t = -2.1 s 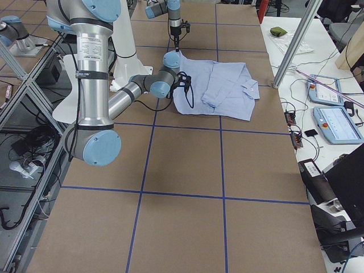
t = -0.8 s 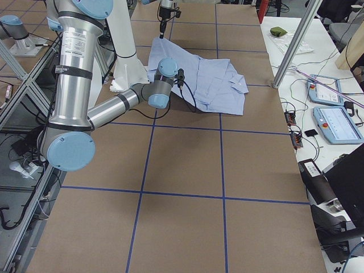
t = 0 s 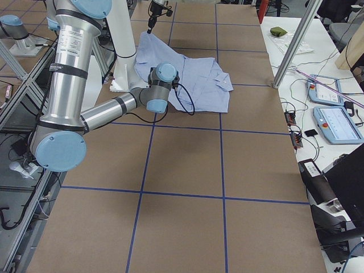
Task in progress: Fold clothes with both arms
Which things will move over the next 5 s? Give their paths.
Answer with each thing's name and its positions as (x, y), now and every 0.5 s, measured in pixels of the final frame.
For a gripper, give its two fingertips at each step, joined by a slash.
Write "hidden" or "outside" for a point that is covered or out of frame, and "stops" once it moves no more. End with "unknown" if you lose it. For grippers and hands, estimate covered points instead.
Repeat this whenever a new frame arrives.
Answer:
light blue shirt: (183, 77) (190, 80) (196, 81) (201, 82) (202, 83) stops
robot's left gripper: (149, 34)/(149, 34) (157, 38)/(157, 38) (178, 42)/(178, 42) (195, 46)/(195, 46) (204, 51)/(204, 51) (206, 54)/(206, 54) (206, 54)/(206, 54) (206, 54)/(206, 54) (209, 48)/(211, 51) (210, 43)/(212, 46) (209, 42)/(211, 45)
robot's right gripper: (150, 83)/(150, 83) (166, 86)/(166, 86) (189, 90)/(189, 90) (208, 92)/(208, 92) (218, 96)/(218, 96) (220, 99)/(220, 99) (220, 99)/(220, 99) (220, 100)/(220, 100) (219, 95)/(217, 107) (201, 97)/(199, 111) (188, 102)/(187, 116)

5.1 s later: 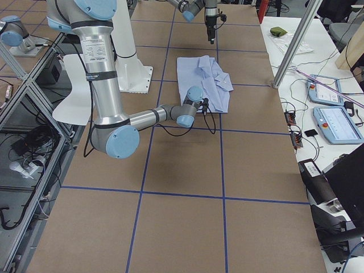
light blue shirt: (203, 85) (202, 85) (201, 86) (199, 87) (188, 91) (178, 95) (174, 96) stops
robot's left gripper: (209, 42)/(211, 45) (209, 42)/(211, 45) (209, 42)/(212, 45) (209, 42)/(212, 45) (210, 41)/(212, 44) (210, 41)/(212, 44) (204, 44)/(205, 47) (185, 56)/(188, 59) (177, 61)/(181, 65) (175, 62)/(179, 66) (174, 64)/(177, 68)
robot's right gripper: (187, 103)/(186, 116) (185, 103)/(184, 114) (184, 108)/(184, 110) (173, 106)/(173, 106) (150, 99)/(150, 100) (137, 95)/(137, 96) (153, 85)/(153, 93) (171, 75)/(171, 90) (174, 74)/(175, 90) stops

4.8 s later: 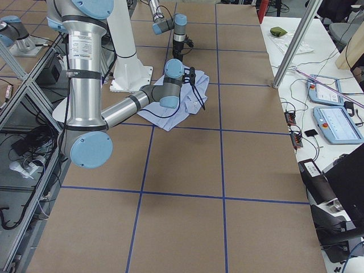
light blue shirt: (174, 96) (174, 96) (174, 96) (180, 92) (187, 88) (195, 87) (201, 88) (202, 88) stops
robot's left gripper: (174, 63)/(178, 67) (174, 64)/(177, 68) (175, 66)/(175, 67) (184, 62)/(184, 63) (202, 56)/(202, 56) (221, 64)/(221, 64) (236, 69)/(236, 69) (240, 69)/(240, 69) (237, 58)/(240, 61) (228, 45)/(230, 47) (224, 43)/(226, 45)
robot's right gripper: (175, 75)/(175, 90) (175, 75)/(175, 90) (176, 75)/(176, 90) (176, 75)/(177, 91) (179, 75)/(179, 91) (181, 74)/(181, 91) (182, 75)/(182, 91) (184, 75)/(184, 92) (192, 74)/(191, 90) (198, 69)/(198, 83) (200, 75)/(202, 84)

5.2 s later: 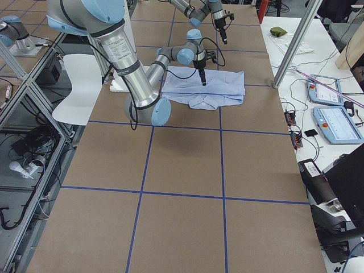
robot's left gripper: (224, 43)/(225, 45) (223, 44)/(225, 46) (223, 45)/(225, 48) (223, 46)/(225, 48) (224, 46)/(225, 48) (223, 47)/(225, 49) (224, 47)/(226, 49) (224, 47)/(226, 49) (224, 47)/(226, 49) (213, 48)/(214, 50) (188, 56)/(191, 58)
robot's right gripper: (202, 77)/(204, 85) (206, 80)/(208, 87) (208, 83)/(210, 90) (208, 86)/(210, 92) (209, 88)/(212, 94) (210, 95)/(213, 101) (209, 104)/(213, 111) (209, 107)/(214, 114) (210, 96)/(215, 104) (201, 82)/(204, 92) (190, 74)/(191, 85)

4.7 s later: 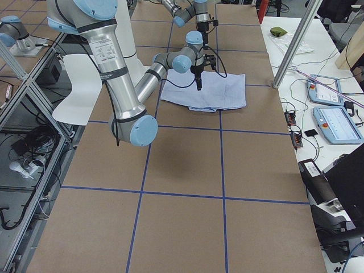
robot's left gripper: (204, 50)/(206, 51) (182, 60)/(185, 63) (173, 68)/(176, 71) (173, 69)/(175, 72) (174, 71)/(174, 71) stops
robot's right gripper: (198, 79)/(200, 90) (188, 72)/(188, 84) (187, 72)/(186, 83) (186, 72)/(186, 83) (186, 72)/(186, 83) (183, 72)/(181, 83) (177, 76)/(172, 86) (173, 86)/(165, 94) (171, 90)/(164, 98) (166, 91)/(159, 99) (167, 91)/(160, 99)

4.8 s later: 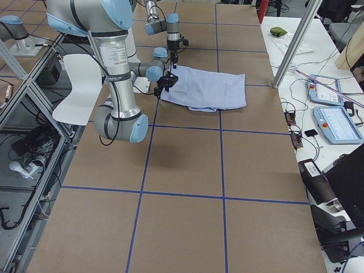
light blue shirt: (204, 89) (204, 89) (204, 89) (204, 89) (204, 89) (204, 89) (204, 89) (204, 89) (204, 88) (202, 86) (194, 82)
robot's left gripper: (174, 69)/(174, 69) (174, 69)/(174, 69) (174, 69)/(174, 69) (174, 69)/(174, 69) (174, 69)/(174, 69) (174, 70)/(174, 70) (174, 70)/(174, 70) (174, 70)/(175, 70) (174, 69)/(174, 69) (172, 63)/(173, 63) (167, 55)/(167, 55)
robot's right gripper: (166, 91)/(159, 99) (168, 91)/(161, 99) (169, 91)/(162, 99) (169, 91)/(162, 99) (169, 92)/(162, 100) (169, 93)/(162, 100) (167, 94)/(162, 99) (166, 95)/(165, 96) (167, 92)/(166, 93) (167, 88)/(166, 88) (161, 75)/(161, 76)

